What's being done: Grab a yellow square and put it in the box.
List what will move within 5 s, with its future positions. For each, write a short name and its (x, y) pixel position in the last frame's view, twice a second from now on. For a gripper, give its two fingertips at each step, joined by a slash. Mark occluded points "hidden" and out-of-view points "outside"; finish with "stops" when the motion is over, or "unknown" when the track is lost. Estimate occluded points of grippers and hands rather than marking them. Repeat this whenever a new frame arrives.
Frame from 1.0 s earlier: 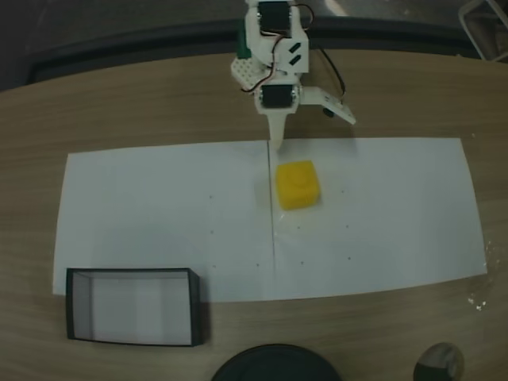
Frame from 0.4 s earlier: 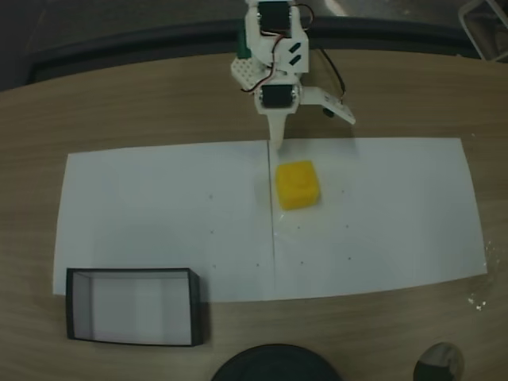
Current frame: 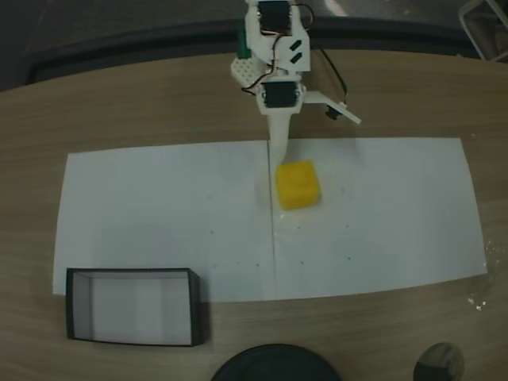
yellow cube: (298, 185) (298, 185) (298, 185) (298, 185) (253, 186) (143, 190) (115, 291) (119, 296) (114, 317) stops
white robot gripper: (279, 165)/(278, 162) (294, 113)/(282, 118) (326, 187)/(313, 151) (310, 199)/(302, 163) (256, 195)/(260, 168) (137, 190)/(160, 172) (106, 298)/(125, 273) (110, 304)/(126, 280) (101, 272)/(125, 249) (180, 158)/(185, 156) (263, 66)/(264, 69)

